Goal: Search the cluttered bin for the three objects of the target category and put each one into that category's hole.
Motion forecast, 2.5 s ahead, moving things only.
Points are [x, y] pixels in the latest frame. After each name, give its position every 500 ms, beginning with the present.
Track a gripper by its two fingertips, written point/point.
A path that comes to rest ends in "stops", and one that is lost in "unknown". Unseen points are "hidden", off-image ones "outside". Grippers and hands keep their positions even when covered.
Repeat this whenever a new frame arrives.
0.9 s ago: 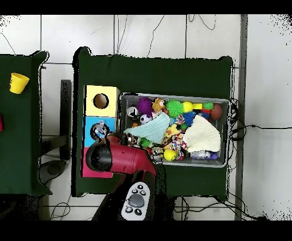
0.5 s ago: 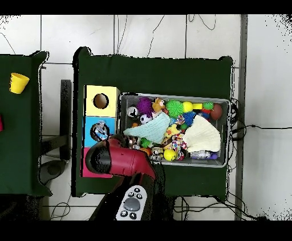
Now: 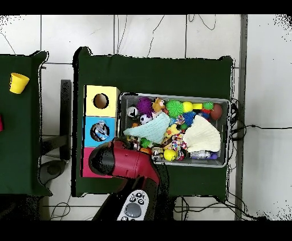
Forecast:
gripper: [128, 139]/[137, 141] [126, 138]/[135, 140] [122, 137]/[131, 139] [119, 135]/[128, 137] [120, 133]/[129, 135] [121, 134]/[129, 137]

